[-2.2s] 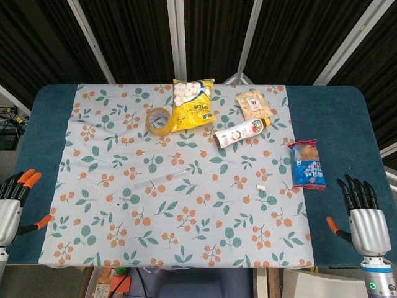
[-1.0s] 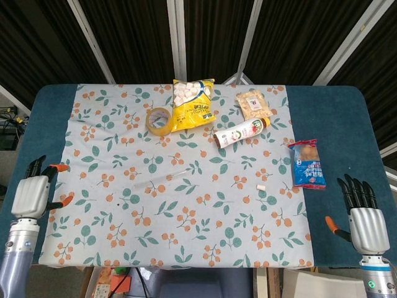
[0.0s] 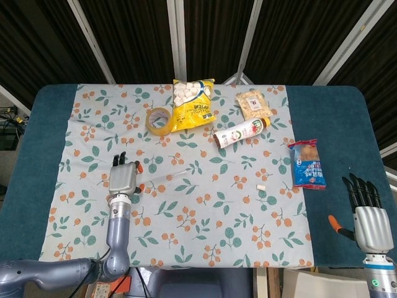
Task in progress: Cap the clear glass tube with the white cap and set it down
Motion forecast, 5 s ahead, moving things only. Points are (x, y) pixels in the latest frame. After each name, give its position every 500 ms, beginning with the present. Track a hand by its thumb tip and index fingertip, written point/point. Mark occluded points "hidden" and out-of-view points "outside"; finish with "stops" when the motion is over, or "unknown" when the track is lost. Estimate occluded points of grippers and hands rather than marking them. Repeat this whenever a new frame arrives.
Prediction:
clear glass tube: (162, 178) (162, 178) (162, 178) (161, 179) (160, 177) (159, 174) (145, 171) (141, 166) (139, 160) stops
left robot hand: (144, 185)/(141, 172) (152, 187)/(151, 174) (153, 188)/(153, 176) (154, 189)/(153, 178) (154, 188)/(154, 176) (152, 183)/(153, 172) (141, 178)/(141, 169) (136, 171)/(136, 163) (134, 165)/(134, 157) (133, 160)/(133, 152) (135, 161)/(136, 153)
right robot hand: (329, 216)/(342, 177) (330, 216)/(343, 177) (330, 215)/(344, 177) (330, 215)/(344, 177) (330, 215)/(344, 177) (330, 216)/(344, 177) (329, 215)/(342, 176) (314, 209)/(322, 171) (291, 199)/(294, 172) (269, 191)/(269, 175) (263, 193)/(264, 180)

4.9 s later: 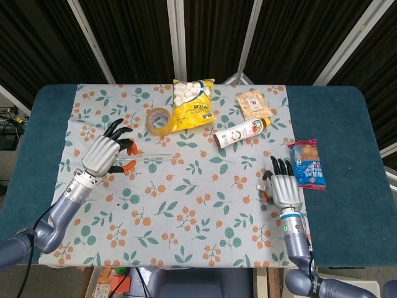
clear glass tube: (140, 158) (140, 155) (139, 154) (139, 153) (143, 154) (157, 151) (167, 146) (175, 146) (179, 147) (180, 147) (182, 148)
small white cap: (261, 188) (261, 188) (261, 187) (261, 187) (261, 183) (261, 161) (262, 146) (254, 136) (244, 132) (236, 137) (230, 139)
left robot hand: (135, 161)/(136, 154) (135, 159)/(135, 151) (134, 158)/(134, 150) (134, 157)/(134, 150) (138, 157)/(138, 150) (152, 156)/(152, 148) (165, 152)/(163, 144) (172, 151)/(171, 144) (175, 152)/(174, 145) (177, 152)/(175, 145) (179, 154)/(177, 146)
right robot hand: (264, 193)/(264, 180) (262, 191)/(264, 181) (262, 191)/(264, 183) (262, 190)/(264, 183) (261, 186)/(263, 180) (262, 165)/(264, 158) (263, 150)/(265, 143) (257, 140)/(257, 132) (248, 137)/(247, 128) (242, 142)/(239, 133) (236, 144)/(233, 135)

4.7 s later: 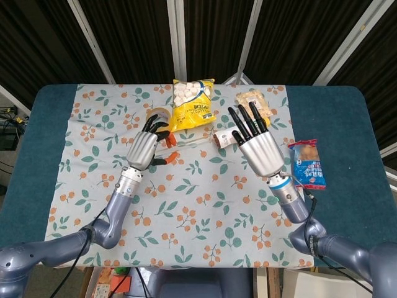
clear glass tube: (180, 147) (184, 149) (187, 150) (189, 151) (191, 151) (192, 151) (193, 152) (194, 153) (194, 152) (192, 151) (189, 153)
small white cap: (232, 139) (228, 140) (226, 141) (224, 141) (224, 142) (223, 143) (223, 143) (223, 144) stops
left robot hand: (177, 152)/(176, 145) (180, 155)/(179, 147) (183, 156)/(182, 149) (185, 156)/(184, 149) (187, 157)/(185, 150) (188, 158)/(187, 150) (188, 158)/(187, 150) (190, 158)/(189, 150) (190, 157)/(189, 150) (188, 156)/(188, 149) (185, 158)/(184, 151)
right robot hand: (239, 144)/(235, 135) (235, 145)/(231, 135) (232, 145)/(229, 135) (230, 146)/(227, 136) (230, 146)/(226, 136) (229, 147)/(226, 137) (229, 148)/(226, 138) (228, 149)/(225, 139) (228, 148)/(225, 138) (233, 150)/(220, 124) (241, 151)/(226, 121)

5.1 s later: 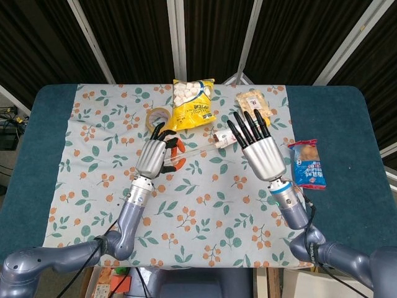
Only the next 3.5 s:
clear glass tube: (188, 154) (182, 163) (180, 175) (178, 182) (174, 184) (169, 187) (165, 183) (165, 183)
small white cap: (219, 145) (213, 155) (211, 167) (208, 175) (204, 178) (199, 180) (194, 173) (194, 173)
left robot hand: (185, 158)/(184, 151) (180, 168)/(179, 160) (178, 179)/(178, 172) (177, 185)/(177, 179) (172, 188)/(172, 181) (167, 190)/(167, 184) (159, 192)/(160, 180) (148, 187)/(149, 157)
right robot hand: (243, 151)/(228, 121) (252, 145)/(240, 115) (259, 146)/(247, 114) (260, 147)/(249, 115) (260, 147)/(249, 116) (258, 148)/(246, 118) (257, 150)/(246, 119) (279, 157)/(274, 124)

